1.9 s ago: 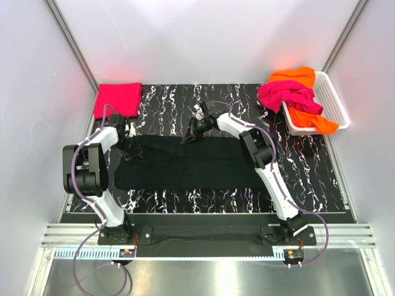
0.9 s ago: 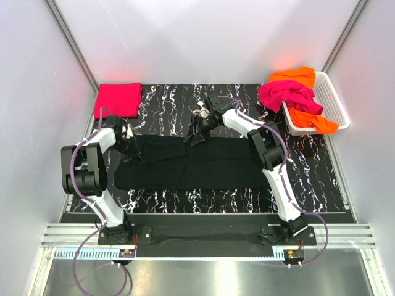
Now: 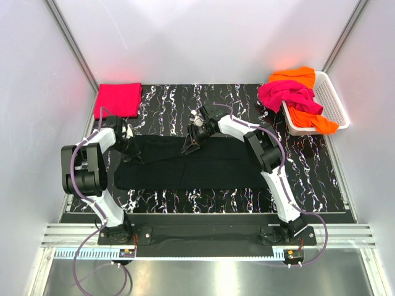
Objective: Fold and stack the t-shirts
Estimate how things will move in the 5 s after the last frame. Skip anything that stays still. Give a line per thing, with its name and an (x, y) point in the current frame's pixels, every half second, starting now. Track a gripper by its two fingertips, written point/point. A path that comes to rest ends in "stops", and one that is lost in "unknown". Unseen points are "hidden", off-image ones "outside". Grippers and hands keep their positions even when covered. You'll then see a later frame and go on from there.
left gripper: (144, 163)/(142, 163) (144, 164)/(142, 164) (142, 164)/(140, 164) (143, 155)/(136, 158) (147, 146)/(137, 151) (152, 142)/(142, 146) (153, 142)/(144, 143) (152, 138)/(147, 139) (151, 138)/(147, 139) (149, 140)/(142, 141) (151, 137)/(142, 140)
right gripper: (181, 152)/(186, 155) (183, 155)/(186, 156) (184, 158)/(187, 158) (184, 155)/(188, 157) (182, 149)/(188, 151) (181, 143)/(187, 147) (180, 142)/(185, 145) (183, 144)/(185, 145) (183, 144)/(186, 145) (183, 143)/(187, 143) (185, 143)/(191, 146)

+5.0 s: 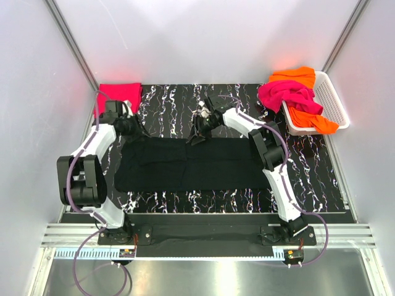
left gripper: (151, 137)/(141, 140) (159, 144)/(151, 148) (156, 148)/(149, 152) (145, 148)/(139, 150) (140, 143)/(134, 146) (134, 143)/(130, 145) (139, 137)/(131, 141) (149, 144)/(140, 148) (155, 150)/(146, 154) (152, 150)/(145, 155) (148, 152)/(142, 157)
right gripper: (186, 143)/(192, 146) (174, 147)/(177, 150) (174, 148)/(176, 150) (208, 131)/(211, 136) (237, 146)/(242, 149) (249, 152)/(253, 154) (247, 147)/(255, 151) (234, 146)/(245, 149) (227, 146)/(234, 147) (230, 148)/(234, 147) (232, 151)/(236, 149)

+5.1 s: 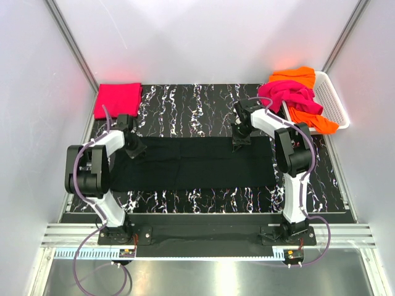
black t-shirt: (192, 163) (197, 158) (206, 160) (199, 157) (192, 157) stops
left gripper: (147, 152)/(141, 157) (159, 127)/(152, 131) (181, 117)/(175, 121) (194, 110)/(187, 113) (200, 107)/(194, 110) (202, 109)/(196, 112) (205, 106)/(199, 110) (196, 109)/(192, 113) (179, 155)/(172, 158) (167, 199)/(157, 203) (167, 202)/(157, 206)
right gripper: (233, 152)/(236, 150) (234, 163)/(238, 161) (230, 177)/(233, 176) (208, 181)/(212, 181) (194, 183)/(200, 184) (204, 191)/(210, 192) (212, 201)/(217, 202) (216, 204)/(219, 208) (218, 206)/(220, 211) (219, 215)/(223, 219) (217, 215)/(221, 219)

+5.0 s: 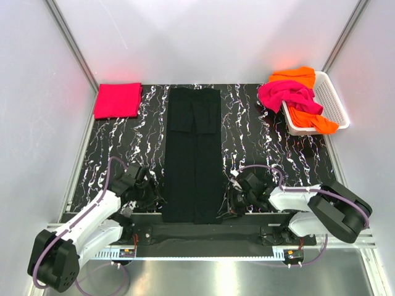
black t-shirt: (194, 157) (194, 155) (194, 155) (194, 154) (194, 154) (194, 153) (194, 148) (194, 135) (194, 130) stops
left gripper: (167, 202)/(157, 207) (168, 202)/(158, 207) (170, 207)/(160, 212) (170, 213)/(161, 216) (169, 216)/(163, 218) (171, 210)/(167, 211) (175, 187)/(172, 188) (173, 155)/(170, 156) (174, 136)/(172, 137) stops
right gripper: (217, 215)/(220, 219) (215, 205)/(217, 208) (215, 202)/(217, 204) (215, 200)/(217, 203) (215, 200)/(217, 202) (216, 200)/(217, 202) (216, 193)/(218, 196) (215, 156)/(217, 157) (217, 135)/(219, 136) (215, 132)/(218, 133) (216, 132)/(219, 133)

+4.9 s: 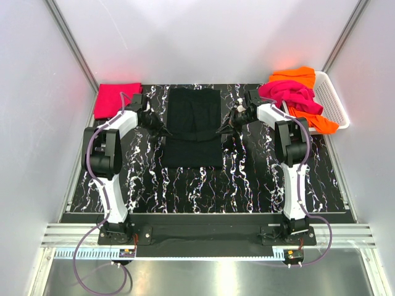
black t-shirt: (194, 128) (194, 128) (194, 128) (194, 128) (193, 126) (193, 126) (192, 127) (191, 127) (192, 131) (194, 136) (196, 141)
left gripper: (173, 134)/(170, 136) (171, 133)/(167, 136) (177, 138)/(173, 141) (182, 138)/(177, 141) (179, 122)/(174, 125) (179, 121)/(173, 124) (181, 134)/(175, 136) (175, 155)/(171, 156) (174, 166)/(169, 167) (176, 169)/(171, 171) (179, 172)/(173, 175)
right gripper: (216, 132)/(218, 133) (217, 130)/(220, 133) (210, 137)/(214, 140) (205, 139)/(209, 141) (206, 122)/(211, 125) (212, 121)/(219, 124) (208, 141)/(212, 144) (215, 155)/(218, 158) (217, 163)/(220, 166) (216, 166)/(219, 169) (214, 168)/(218, 172)

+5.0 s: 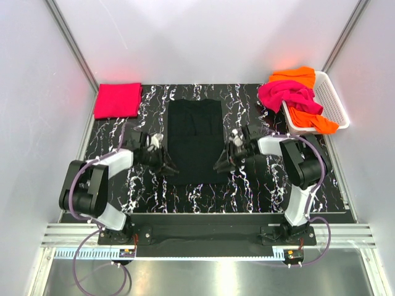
black t-shirt: (196, 142) (196, 141) (194, 141) (194, 141) (194, 141) (194, 141) (194, 141) (195, 144) (199, 150) (201, 161) (201, 168)
left gripper: (179, 172)/(173, 175) (181, 142)/(176, 145) (173, 141)/(166, 147) (173, 163)/(165, 172) (173, 176)/(167, 186) (172, 177)/(168, 186) (171, 178)/(167, 187) (173, 180)/(169, 185) (172, 185)/(169, 187) (170, 193)/(167, 195) (167, 196)/(165, 199)
right gripper: (214, 168)/(218, 172) (214, 140)/(217, 142) (224, 142)/(228, 150) (223, 162)/(228, 171) (221, 175)/(228, 183) (221, 175)/(226, 183) (220, 175)/(225, 183) (221, 177)/(225, 183) (226, 186)/(229, 189) (230, 198)/(232, 200) (233, 202)/(235, 204)

